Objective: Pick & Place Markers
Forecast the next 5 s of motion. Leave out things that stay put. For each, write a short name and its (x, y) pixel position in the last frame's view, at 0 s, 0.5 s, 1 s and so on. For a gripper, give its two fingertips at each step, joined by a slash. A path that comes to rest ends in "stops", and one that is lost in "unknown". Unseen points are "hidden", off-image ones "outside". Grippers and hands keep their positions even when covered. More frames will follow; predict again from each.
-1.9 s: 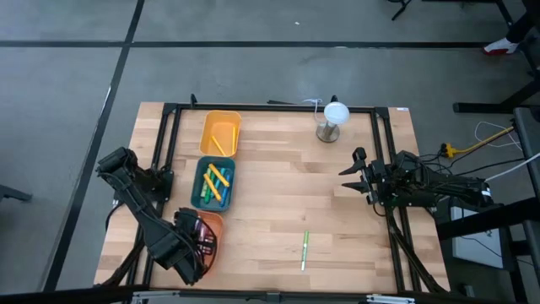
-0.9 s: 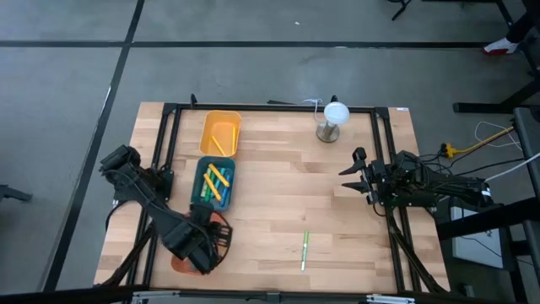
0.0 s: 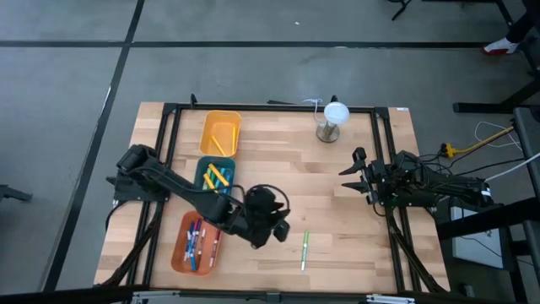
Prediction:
green and white marker: (305, 251) (305, 251) (305, 251) (305, 251) (305, 251) hidden hidden hidden hidden (253, 286) (246, 293)
robot's left gripper: (284, 204)/(289, 209) (299, 204)/(304, 209) (310, 216)/(314, 223) (317, 225)/(320, 232) (318, 234)/(320, 238) (317, 247)/(317, 247) (307, 250)/(307, 250) (305, 250)/(305, 250) (276, 285)/(276, 286) (252, 287)/(253, 294) (249, 290)/(250, 301)

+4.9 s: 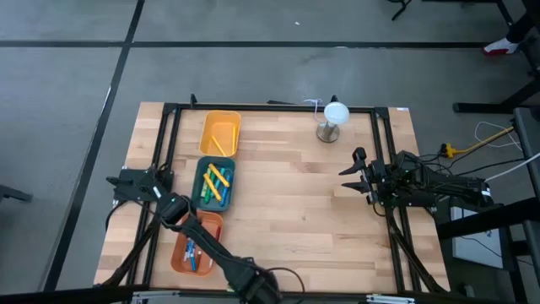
green and white marker: (246, 293) hidden hidden hidden hidden hidden hidden hidden hidden (304, 212) (303, 203)
robot's left gripper: (249, 289)/(250, 300) (241, 288)/(242, 298) (233, 274)/(234, 278) (235, 265)/(236, 269) (242, 261)/(243, 264) (249, 258)/(250, 261) (257, 252)/(258, 254) (265, 237)/(267, 241) (285, 225)/(285, 226) (301, 213)/(302, 215) (298, 205)/(298, 206)

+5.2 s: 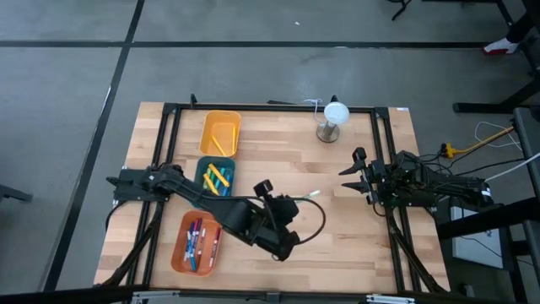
green and white marker: (300, 200) (274, 197) (269, 212) (258, 197) (240, 199) (226, 222) (212, 244) (199, 255) (194, 252) (198, 247) (209, 248)
robot's left gripper: (293, 202)/(294, 203) (269, 200)/(270, 201) (262, 216)/(263, 217) (252, 201)/(253, 203) (236, 205)/(237, 206) (227, 234)/(228, 235) (216, 249)/(217, 249) (193, 268)/(195, 268) (188, 262)/(190, 263) (184, 251)/(187, 252) (193, 243)/(199, 245)

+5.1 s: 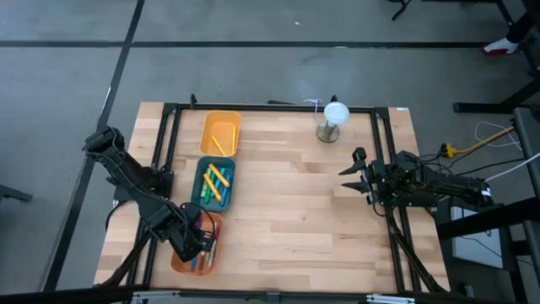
robot's left gripper: (194, 242)/(200, 244) (210, 232)/(215, 236) (247, 234)/(244, 243) (237, 200)/(233, 207) (211, 178)/(208, 185) (204, 167)/(203, 175) (214, 158)/(213, 165) (211, 143)/(213, 149) stops

